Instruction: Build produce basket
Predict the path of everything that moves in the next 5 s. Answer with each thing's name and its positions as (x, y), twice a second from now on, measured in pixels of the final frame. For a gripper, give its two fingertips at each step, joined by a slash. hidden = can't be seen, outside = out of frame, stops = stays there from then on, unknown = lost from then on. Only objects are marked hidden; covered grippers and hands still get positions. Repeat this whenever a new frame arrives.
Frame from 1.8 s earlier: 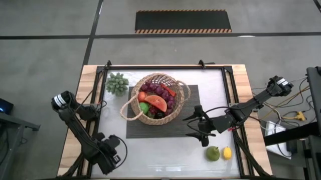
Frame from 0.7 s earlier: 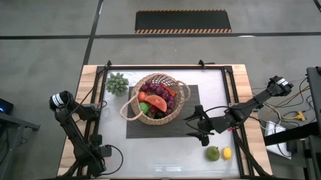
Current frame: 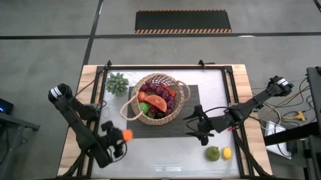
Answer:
orange: (126, 136) (138, 122) (149, 129) (158, 124) (158, 125) (156, 117) hidden hidden (171, 90) hidden (170, 86)
robot's left gripper: (123, 134)/(125, 141) (135, 116)/(140, 125) (146, 125)/(149, 135) (157, 120)/(159, 131) (156, 119)/(158, 132) (148, 111)/(150, 125) (139, 104)/(142, 118) stops
robot's right gripper: (185, 133)/(183, 120) (169, 136)/(169, 123) (163, 134)/(162, 120) (161, 131)/(160, 117) (159, 130)/(159, 120) (158, 122)/(157, 112) (160, 99)/(162, 90) (160, 88)/(162, 80) (162, 90)/(164, 80) (161, 92)/(165, 81) (173, 111)/(179, 101)

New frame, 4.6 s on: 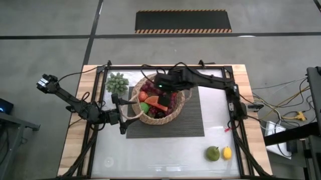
green pear: (213, 154) (213, 154) hidden hidden hidden hidden hidden hidden (157, 107) (155, 91) hidden
robot's right gripper: (161, 94)/(165, 84) (174, 117)/(181, 106) (193, 149)/(200, 139) (212, 155)/(220, 146) (211, 157)/(218, 148) (211, 155)/(216, 149) (204, 152)/(207, 148) (183, 146)/(185, 140) (162, 110)/(163, 104) (159, 87)/(162, 82) (157, 90)/(159, 85)

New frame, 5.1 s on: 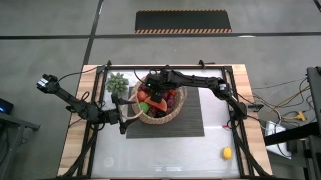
green pear: hidden hidden (153, 94) (159, 94) stops
wicker basket: (157, 99) (157, 100) (159, 102) (163, 103) stops
robot's left gripper: (137, 103)/(140, 117) (137, 103)/(140, 117) (137, 103)/(140, 117) (136, 102)/(139, 116) (138, 106)/(140, 121) (139, 108)/(141, 124) stops
robot's right gripper: (156, 90)/(158, 84) (154, 90)/(157, 82) (155, 95)/(157, 87) (157, 103)/(159, 95) (182, 130)/(184, 121) (208, 158)/(212, 151) (225, 152)/(233, 149) (223, 156)/(232, 154) (222, 157)/(231, 155) (218, 155)/(228, 152) (218, 153)/(229, 151)

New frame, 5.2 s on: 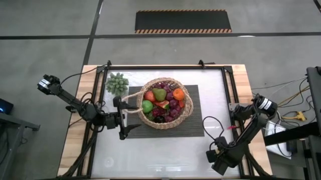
yellow lemon: hidden hidden (178, 143) (167, 147) (163, 147) (162, 146) (161, 141) (160, 100) (160, 112) (164, 111) (165, 111)
robot's left gripper: (139, 109)/(141, 124) (139, 109)/(141, 124) (148, 132)/(145, 147) (161, 140)/(157, 154) (164, 141)/(160, 155) (164, 145)/(161, 151) (163, 141)/(162, 145) (161, 98)/(162, 102) (159, 98)/(163, 105) (145, 123)/(145, 132) (132, 123)/(132, 132)
robot's right gripper: (218, 155)/(228, 153) (212, 151)/(216, 149) (177, 145)/(178, 140) (162, 150)/(162, 145) (160, 149)/(160, 143) (160, 148)/(160, 142) (164, 146)/(166, 135) (175, 141)/(179, 129) (175, 140)/(179, 129) (168, 130)/(168, 121) (181, 125)/(180, 115)

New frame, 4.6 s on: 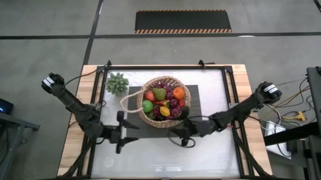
robot's left gripper: (141, 128)/(140, 137) (130, 119)/(129, 128) (121, 107)/(121, 116) (119, 104)/(120, 111) (119, 96)/(120, 97) (119, 94)/(119, 94) (120, 95)/(120, 95) (121, 95)/(121, 96) stops
robot's right gripper: (168, 129)/(168, 119) (186, 122)/(185, 113) (201, 114)/(202, 108) (209, 101)/(210, 100) (209, 97)/(209, 95) (208, 94)/(209, 93) stops

